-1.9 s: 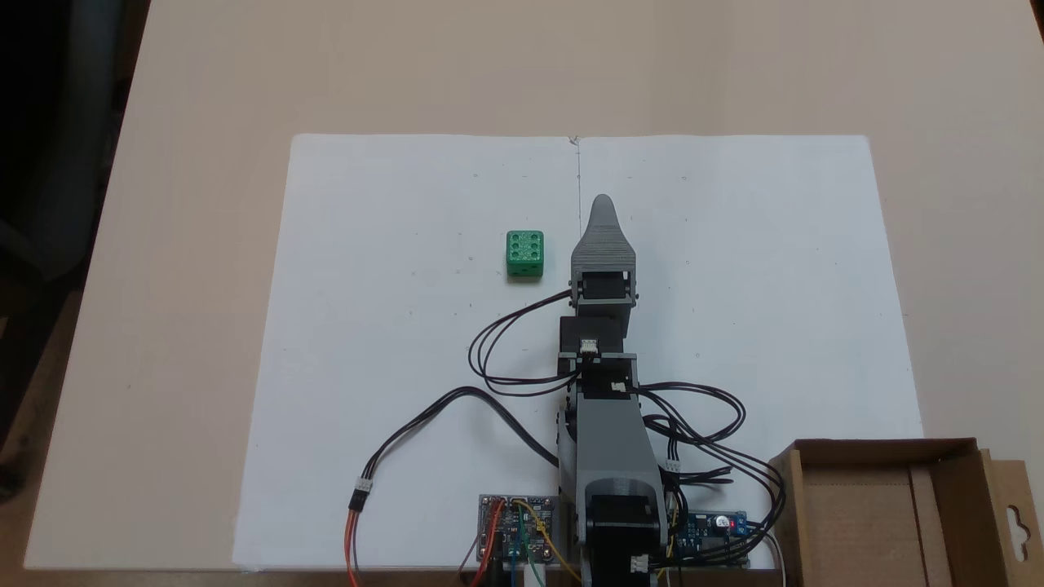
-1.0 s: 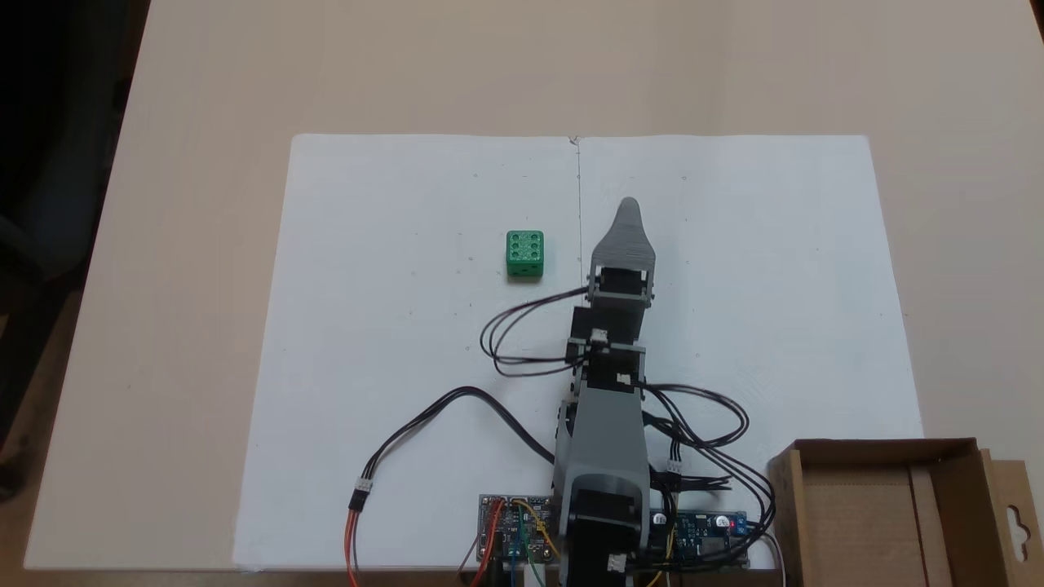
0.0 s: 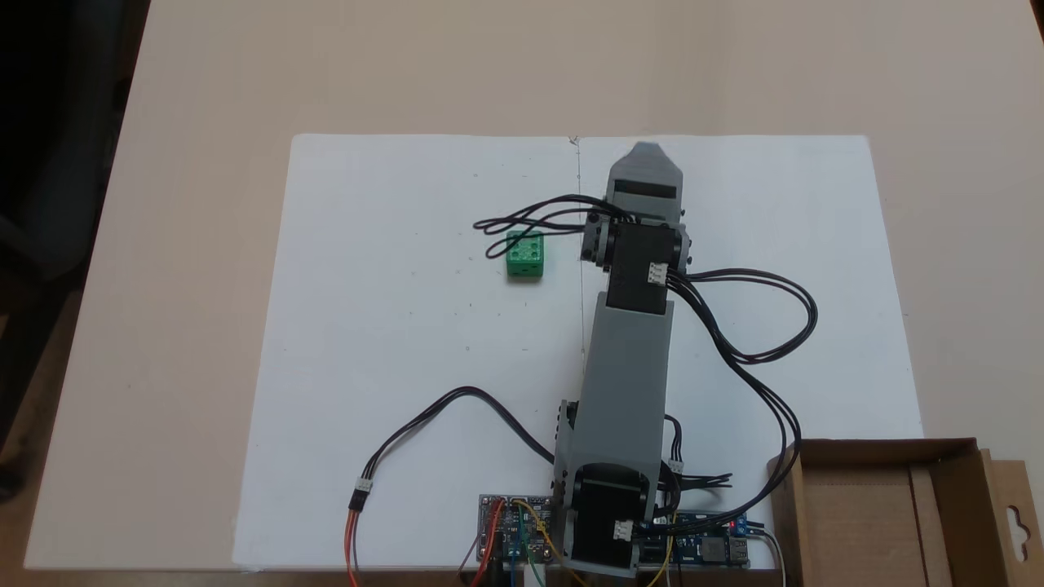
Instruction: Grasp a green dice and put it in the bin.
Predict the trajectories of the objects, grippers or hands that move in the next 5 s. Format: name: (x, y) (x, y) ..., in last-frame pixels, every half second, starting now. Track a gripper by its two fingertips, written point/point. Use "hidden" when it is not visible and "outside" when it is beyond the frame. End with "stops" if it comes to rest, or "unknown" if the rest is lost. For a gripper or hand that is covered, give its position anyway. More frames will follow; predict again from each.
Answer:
gripper: (642, 124)/(629, 191) (585, 173)/(593, 240) (524, 174)/(553, 231) (508, 170)/(539, 223) (485, 180)/(521, 227) (474, 174)/(511, 219) (480, 201)/(515, 243) (480, 212)/(515, 252) (482, 215)/(514, 254) (488, 227)/(515, 258) (498, 243)/(516, 262)

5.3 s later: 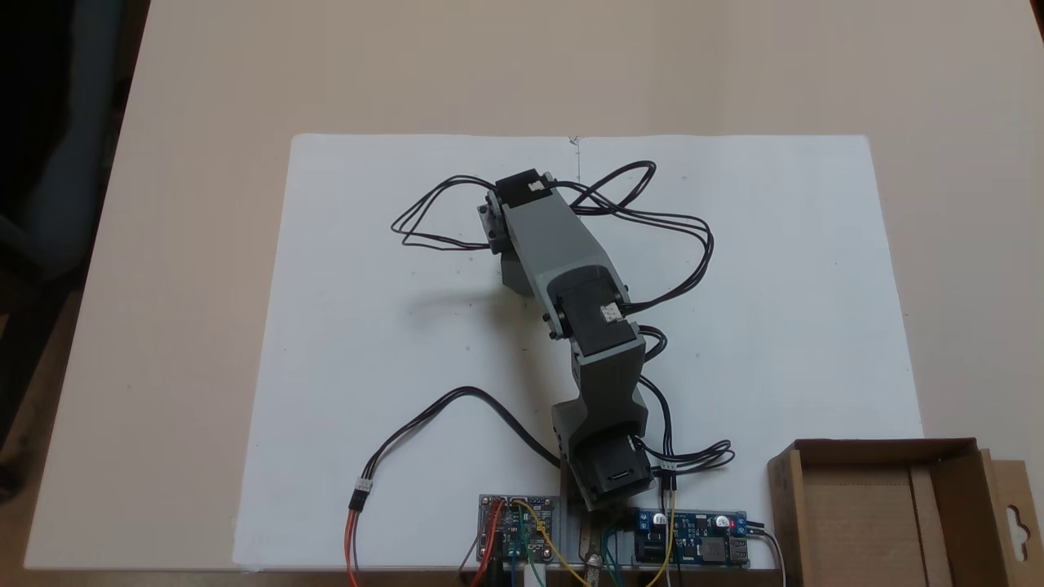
green dice: hidden hidden hidden hidden hidden hidden hidden (879, 564) (867, 569) (855, 573) (850, 576)
gripper: (498, 242)/(516, 261) (494, 189)/(512, 210) (492, 122)/(512, 148) (700, 119)/(696, 151) (916, 267)/(881, 282) (1003, 467)/(957, 452) (996, 509)/(950, 488) (1021, 518)/(949, 485) (1026, 349)/(945, 353) (849, 107)/(800, 163) (729, 62)/(701, 125)

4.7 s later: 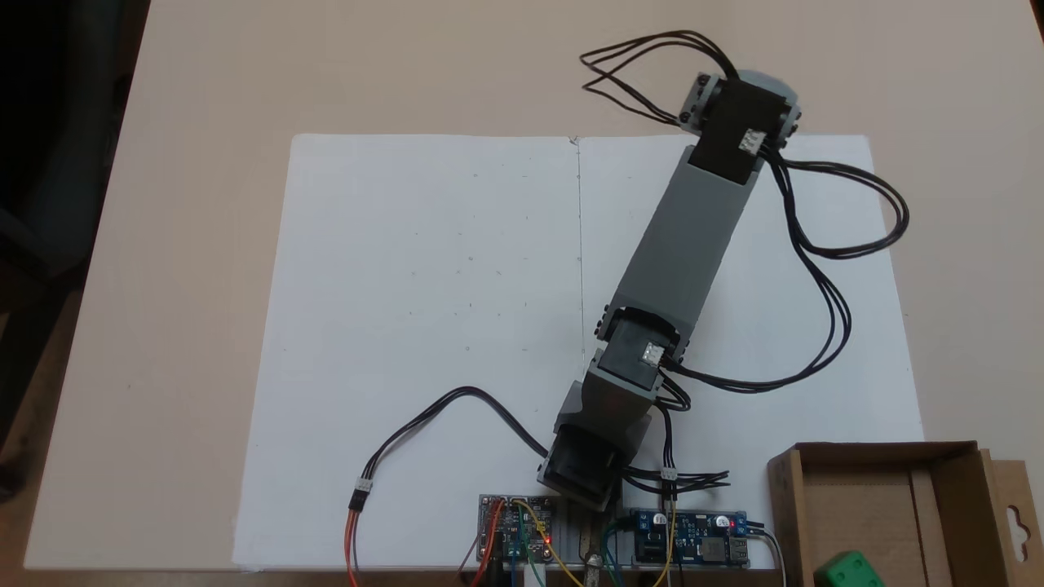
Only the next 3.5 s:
gripper: (768, 59)/(734, 123) (724, 46)/(697, 111) (724, 19)/(698, 82) (697, 75)/(675, 128) (668, 91)/(651, 131) (644, 137)/(630, 167) (636, 174)/(624, 192) (632, 202)/(621, 197)

